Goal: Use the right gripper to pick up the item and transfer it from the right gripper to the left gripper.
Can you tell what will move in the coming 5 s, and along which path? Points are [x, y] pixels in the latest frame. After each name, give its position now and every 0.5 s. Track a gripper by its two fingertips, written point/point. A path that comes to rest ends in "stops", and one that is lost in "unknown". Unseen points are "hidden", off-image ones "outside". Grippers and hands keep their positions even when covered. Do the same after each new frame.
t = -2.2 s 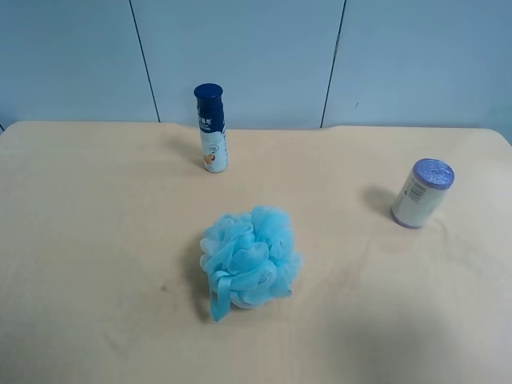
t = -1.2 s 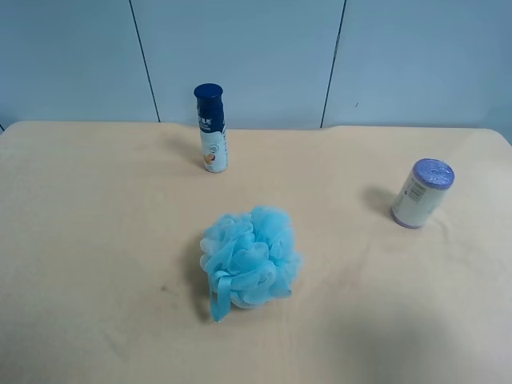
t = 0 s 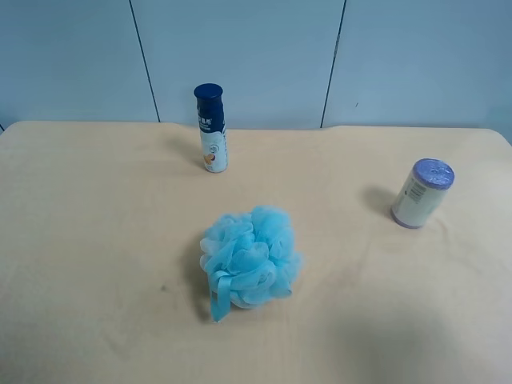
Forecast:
right gripper: outside outside outside outside [443, 182]/[510, 182] [427, 182]/[497, 181] [413, 182]/[480, 179] [401, 193]/[463, 190] [399, 194]/[456, 191] [408, 193]/[449, 190] [409, 192]/[450, 190]

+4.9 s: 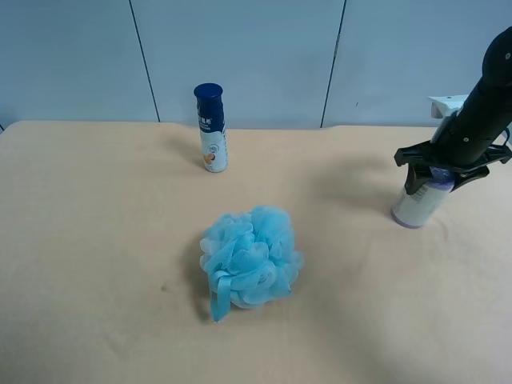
white cylindrical roll with purple ends: [422, 194] [425, 192] [408, 184] [392, 177] [371, 169] [345, 160] [319, 153] [294, 151] [277, 165] stops
right gripper: [408, 193]/[449, 190] [410, 191]/[451, 189] [395, 180]/[435, 183] [380, 170]/[419, 177] [363, 158]/[398, 170] [342, 146]/[373, 161] [320, 135]/[345, 156] [297, 130]/[318, 156] [280, 146]/[302, 171] stops

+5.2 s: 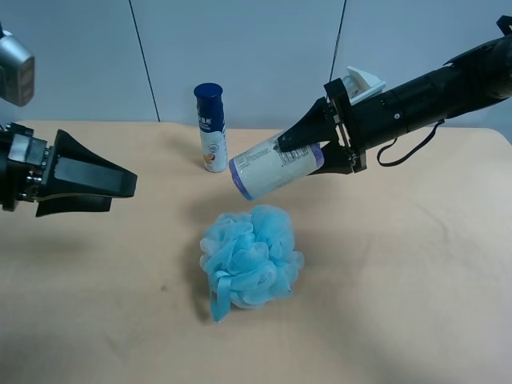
white cylindrical roll with purple ends: [276, 164] [275, 162] [263, 155] [252, 148] [245, 146] [240, 145] [236, 139] [234, 136] stops
left gripper: [135, 186]/[110, 203] [165, 167]/[155, 201] [184, 156]/[175, 192] [203, 146]/[195, 182] [215, 141]/[206, 176] [218, 136]/[207, 171] [208, 126]/[201, 164] [217, 122]/[210, 162] [226, 119]/[218, 162] [232, 119]/[224, 163] [232, 113]/[223, 157]
right gripper: [279, 145]/[302, 171] [278, 143]/[300, 169] [267, 134]/[287, 164] [256, 126]/[274, 158] [249, 123]/[267, 156] [244, 122]/[262, 155] [240, 116]/[257, 150] [239, 112]/[257, 146] stops

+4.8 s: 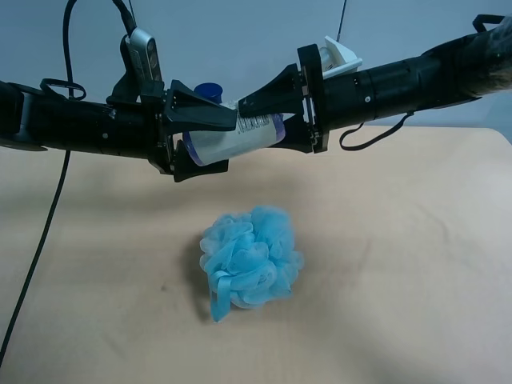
white cylindrical roll with purple ends: [234, 133] [233, 132] [233, 131] [236, 133] [239, 137] [239, 138] [240, 140] [240, 142] [239, 145] stops
left gripper: [236, 120]/[228, 162] [229, 111]/[220, 154] [229, 116]/[220, 154] [230, 119]/[220, 154] [230, 123]/[220, 156] [230, 124]/[220, 156] [230, 127]/[220, 158] [229, 128]/[220, 159] [229, 132]/[219, 161] stops
right gripper: [239, 110]/[256, 142] [239, 109]/[256, 142] [239, 108]/[256, 141] [237, 105]/[257, 146] [250, 133]/[279, 158] [291, 146]/[323, 149] [351, 132]/[371, 128] [416, 122]/[441, 118] outside outside outside

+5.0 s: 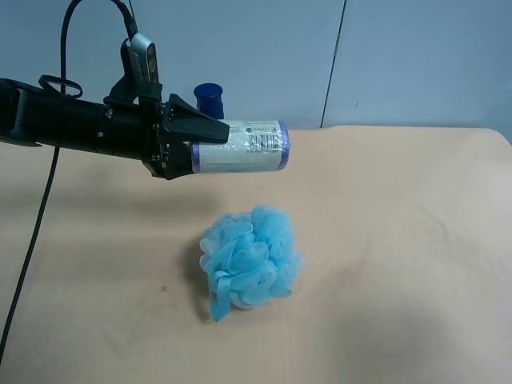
white cylindrical roll with purple ends: [239, 146] [239, 146] [239, 147] [239, 148] [232, 152] [159, 163] [114, 179] [87, 193] [81, 197] [87, 203] [93, 201]
left gripper: [229, 134]/[219, 163] [229, 134]/[219, 163] [229, 135]/[219, 164] [229, 136]/[219, 165] [222, 140]/[211, 169] [158, 154]/[137, 164] [122, 175]/[97, 176] [100, 192]/[73, 190] [95, 196]/[67, 194] [101, 204]/[72, 200] [110, 206]/[58, 191]

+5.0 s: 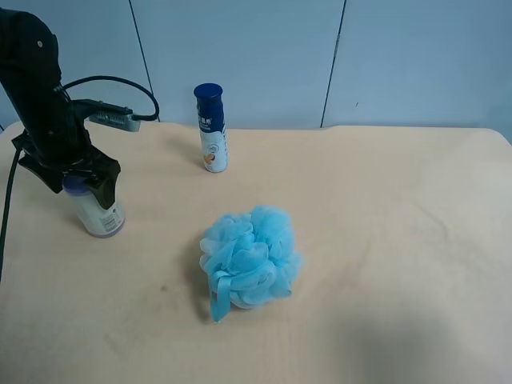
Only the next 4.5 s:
left gripper: [110, 206]/[58, 191] [98, 179]/[43, 163] [66, 134]/[2, 114] outside outside outside outside outside outside outside

